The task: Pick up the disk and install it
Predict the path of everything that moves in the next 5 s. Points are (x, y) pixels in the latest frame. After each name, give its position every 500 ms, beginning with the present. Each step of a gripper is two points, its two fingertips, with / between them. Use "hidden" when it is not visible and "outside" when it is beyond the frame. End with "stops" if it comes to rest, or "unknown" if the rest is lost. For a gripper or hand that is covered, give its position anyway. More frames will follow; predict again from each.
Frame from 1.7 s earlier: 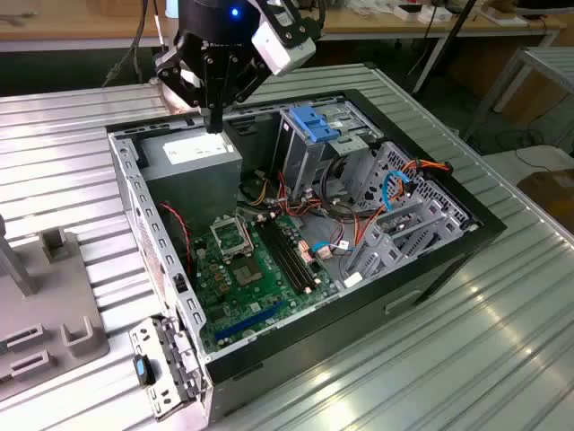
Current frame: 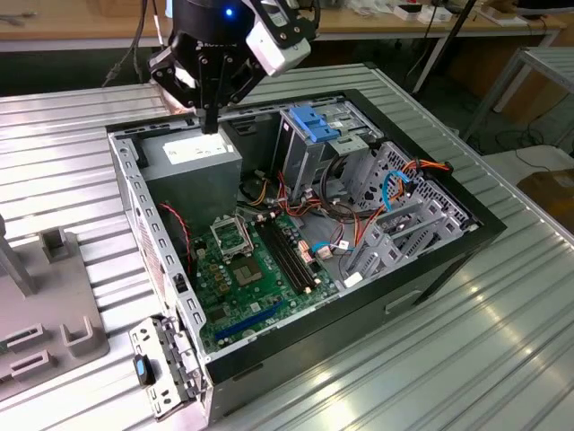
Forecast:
black robot gripper: (206, 134)/(213, 133) (205, 134)/(212, 133) (203, 135)/(210, 134) (200, 136)/(207, 135) (191, 137)/(198, 136) (184, 138)/(192, 137) (179, 139)/(187, 138) (171, 140)/(178, 139) (163, 142)/(170, 141) (156, 143)/(163, 142) (150, 144)/(157, 143)

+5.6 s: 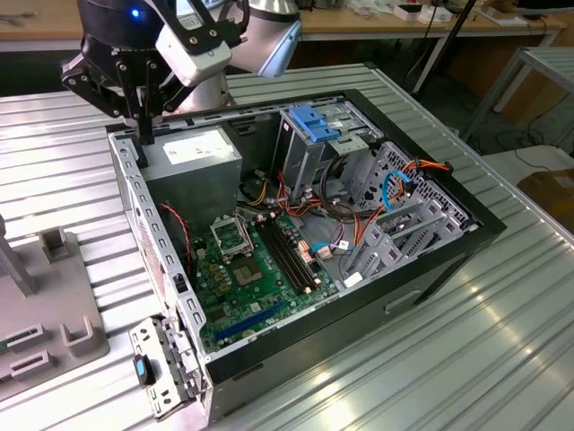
black robot gripper: (143, 145)/(151, 144) (135, 146)/(142, 145) (127, 148)/(134, 147) (118, 149)/(126, 148) (110, 151)/(118, 150) (103, 152)/(111, 151) (101, 153)/(109, 152) (100, 153)/(109, 152) (99, 153)/(107, 152) stops

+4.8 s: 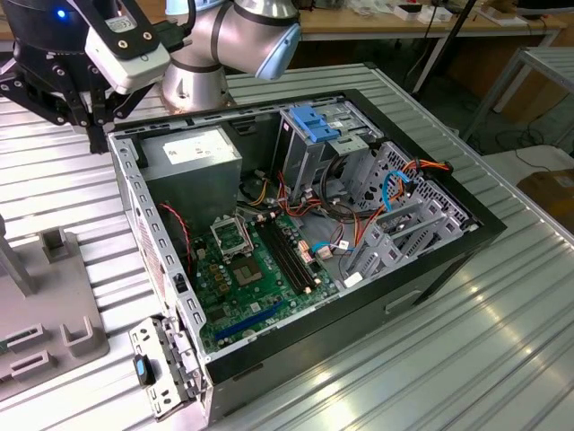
black robot gripper: (95, 154)/(103, 153) (94, 154)/(102, 153) (93, 154)/(102, 153) (92, 154)/(101, 153) (87, 155)/(96, 153) (82, 156)/(91, 154) (77, 156)/(86, 155) (71, 158)/(81, 156) (66, 159)/(76, 157) (60, 160)/(70, 158) (57, 160)/(67, 159)

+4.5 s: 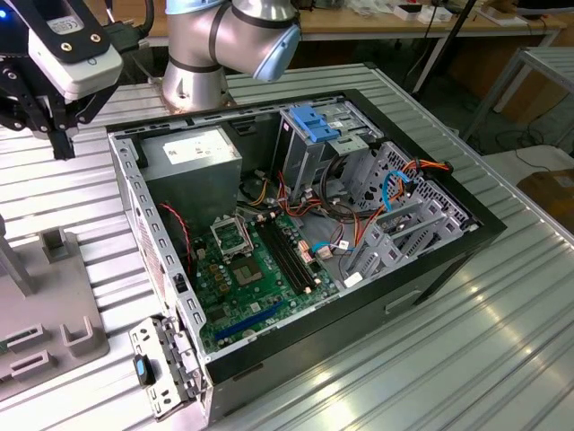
black robot gripper: (60, 160)/(70, 158) (57, 160)/(67, 159) (54, 161)/(64, 159) (53, 161)/(63, 159) (50, 161)/(60, 160) (43, 162)/(53, 161) (25, 165)/(35, 164) (17, 167)/(28, 165) (10, 168)/(18, 166) (4, 170)/(8, 168) (0, 171)/(1, 169)

